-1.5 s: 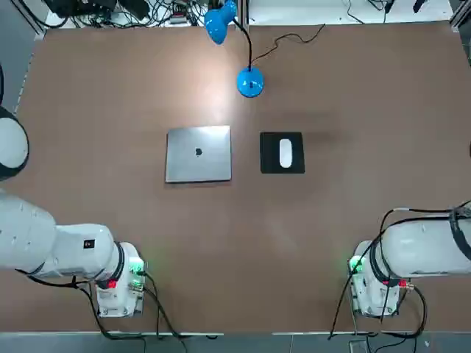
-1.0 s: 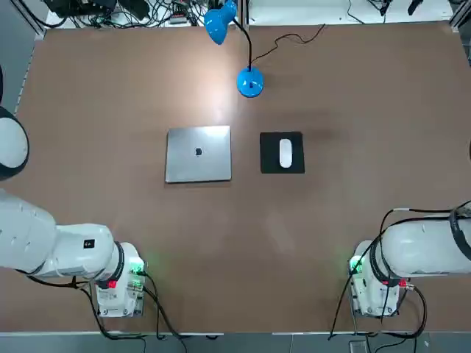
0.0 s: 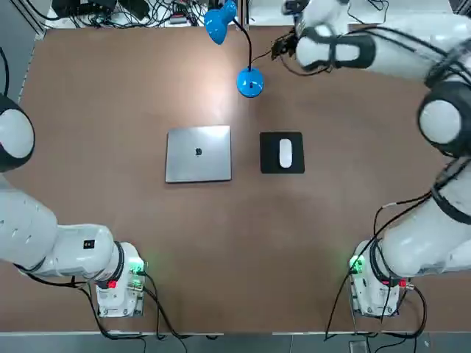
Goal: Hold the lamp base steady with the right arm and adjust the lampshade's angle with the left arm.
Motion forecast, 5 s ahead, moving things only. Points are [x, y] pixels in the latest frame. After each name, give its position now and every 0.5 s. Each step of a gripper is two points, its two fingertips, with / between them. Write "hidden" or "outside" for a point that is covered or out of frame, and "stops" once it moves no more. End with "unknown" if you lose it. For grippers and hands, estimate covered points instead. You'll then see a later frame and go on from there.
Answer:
left gripper: [96, 15]/[99, 3] outside outside outside outside [211, 10]/[219, 3] [215, 17]/[222, 4] [219, 24]/[224, 6] [219, 23]/[224, 5] [217, 18]/[224, 4] [218, 16]/[224, 3]
right gripper: [272, 59]/[271, 49] [262, 63]/[261, 55] [253, 68]/[251, 62] [246, 72]/[244, 67] [248, 74]/[244, 68] stops

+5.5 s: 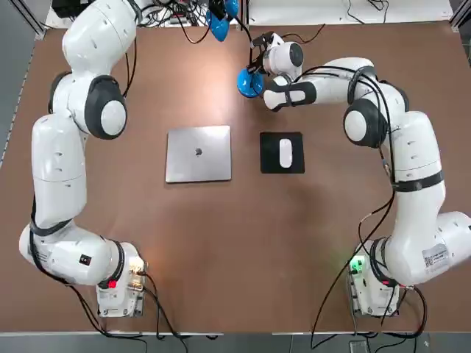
left gripper: [222, 20]/[227, 5] [218, 21]/[224, 5] [218, 21]/[224, 5] [219, 18]/[225, 4] [222, 22]/[229, 10] [225, 26]/[233, 17] stops

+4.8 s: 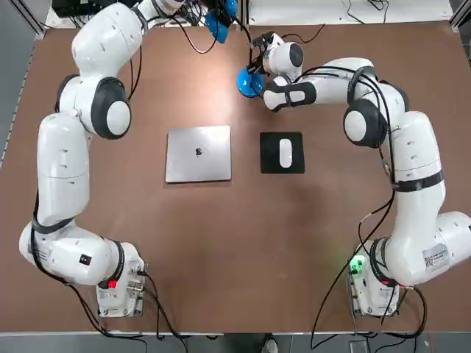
left gripper: [227, 26]/[235, 17] [230, 26]/[237, 16] [230, 23]/[238, 14] [228, 20]/[238, 13] [225, 17]/[238, 11] [223, 14]/[238, 10] [223, 12]/[239, 10] [223, 10]/[240, 11] [220, 10]/[240, 10] outside outside

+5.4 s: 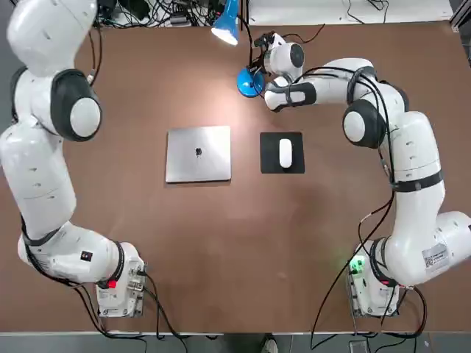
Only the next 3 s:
right gripper: [252, 74]/[247, 68] [252, 75]/[246, 68] [252, 74]/[244, 67] [250, 72]/[242, 64] [253, 64]/[248, 60] [300, 43]/[308, 41] [346, 23]/[368, 22]

